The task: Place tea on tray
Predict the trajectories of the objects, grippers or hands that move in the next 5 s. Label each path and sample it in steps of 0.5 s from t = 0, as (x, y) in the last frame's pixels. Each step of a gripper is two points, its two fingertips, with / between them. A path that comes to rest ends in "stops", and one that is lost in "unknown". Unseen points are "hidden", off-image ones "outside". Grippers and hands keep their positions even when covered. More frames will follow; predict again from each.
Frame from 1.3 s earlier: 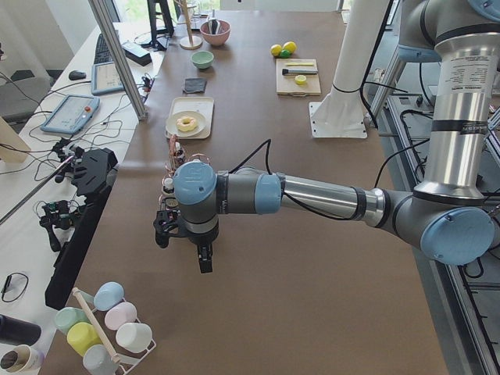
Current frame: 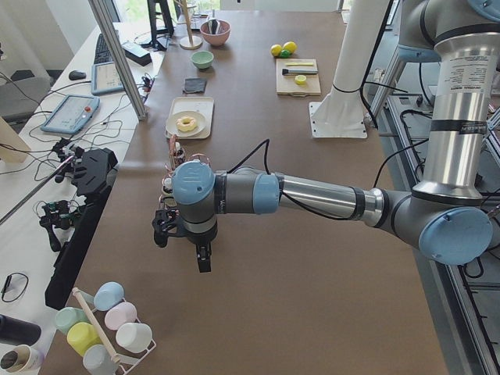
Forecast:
robot's left gripper: (206, 267)/(205, 237) (206, 267)/(205, 238) (206, 266)/(205, 236) (191, 246)/(195, 217) (176, 202)/(190, 179) (186, 178)/(202, 159) (198, 174)/(208, 154) (208, 164)/(211, 144) (198, 167)/(202, 149) (195, 170)/(200, 153) (196, 168)/(198, 159)

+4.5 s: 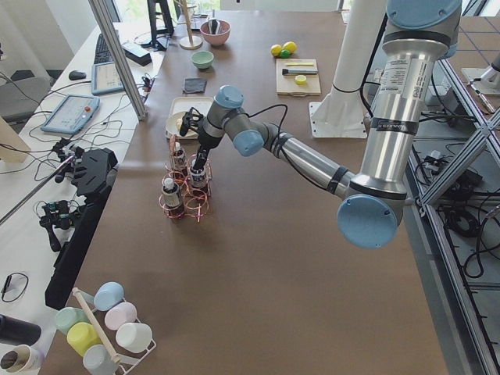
tea bottle with white cap: (198, 180) (198, 180) (198, 180) (198, 176) (196, 170) (196, 163) (197, 153) (199, 143) (216, 126) (234, 110) (250, 97)
robot's left gripper: (195, 170)/(200, 154) (196, 168)/(198, 160) (195, 171)/(198, 162) (197, 168)/(199, 162) (194, 158)/(196, 151) (184, 150)/(186, 143) (183, 132)/(186, 126) (199, 124)/(202, 118) (222, 107)/(223, 102) (234, 86)/(235, 81) (248, 82)/(248, 78)

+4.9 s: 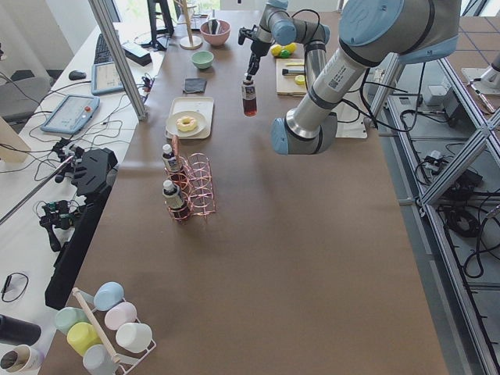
robot's left gripper: (247, 81)/(247, 77) (252, 88)/(252, 84) (252, 92)/(252, 88) (253, 90)/(254, 79) (246, 90)/(247, 78) (225, 102)/(225, 89) (201, 112)/(203, 99) (175, 142)/(179, 128) (164, 193)/(168, 177) (190, 239)/(191, 218) (209, 255)/(209, 229)
robot's right gripper: (241, 8)/(242, 3) (241, 8)/(242, 3) (241, 8)/(242, 3) (241, 8)/(242, 3) (240, 8)/(241, 3) (236, 7)/(237, 2) (231, 9)/(230, 4) (220, 9)/(218, 3) (210, 13)/(210, 6) (218, 27)/(218, 20) (232, 43)/(233, 36)

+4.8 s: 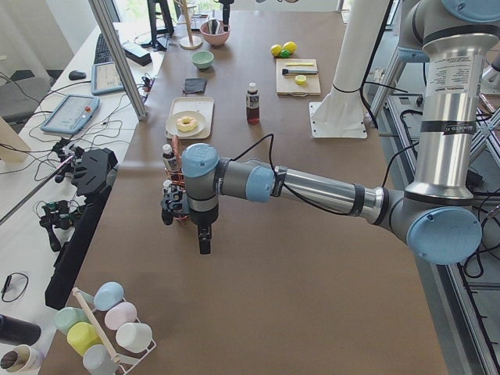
tea bottle with white cap: (252, 105) (252, 105) (252, 105) (252, 105) (252, 105) (252, 105) (252, 105) (252, 105) (252, 105) (249, 102) (234, 91)
robot's left gripper: (205, 252)/(205, 227) (209, 256)/(209, 230) (208, 264)/(208, 237) (207, 270)/(207, 243) (205, 271)/(205, 244) (205, 272)/(205, 245) (204, 276)/(204, 249) (202, 279)/(203, 251) stops
robot's right gripper: (227, 35)/(228, 28) (237, 57)/(238, 49) (246, 75)/(247, 66) (250, 86)/(250, 76) (252, 91)/(253, 81) (254, 93)/(254, 86) (253, 93)/(253, 87) (251, 93)/(251, 87) (253, 94)/(253, 88) (252, 93)/(252, 89) (244, 84)/(244, 81)

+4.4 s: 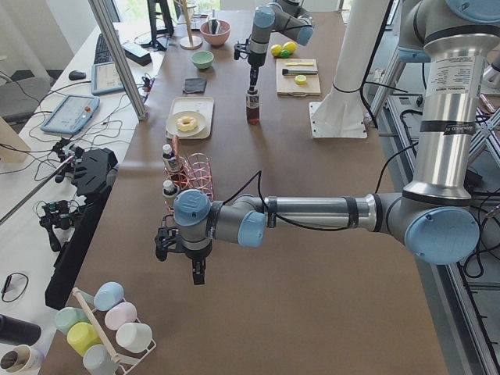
tea bottle with white cap: (252, 105) (237, 93) (222, 81) (206, 75) (192, 81) (191, 87) (190, 91) stops
robot's left gripper: (200, 279)/(201, 252) (201, 280)/(202, 253) (201, 280)/(201, 253) (200, 280)/(200, 252) (197, 278)/(197, 250) (191, 277)/(192, 250) (188, 276)/(189, 248) stops
robot's right gripper: (253, 93)/(253, 89) (246, 87)/(247, 83) (228, 68)/(229, 64) (204, 61)/(205, 57) (190, 68)/(191, 65) (189, 77)/(190, 74) (188, 79)/(189, 75) (186, 76)/(189, 68) (198, 55)/(201, 47) (216, 36)/(217, 27) (230, 13)/(227, 1)

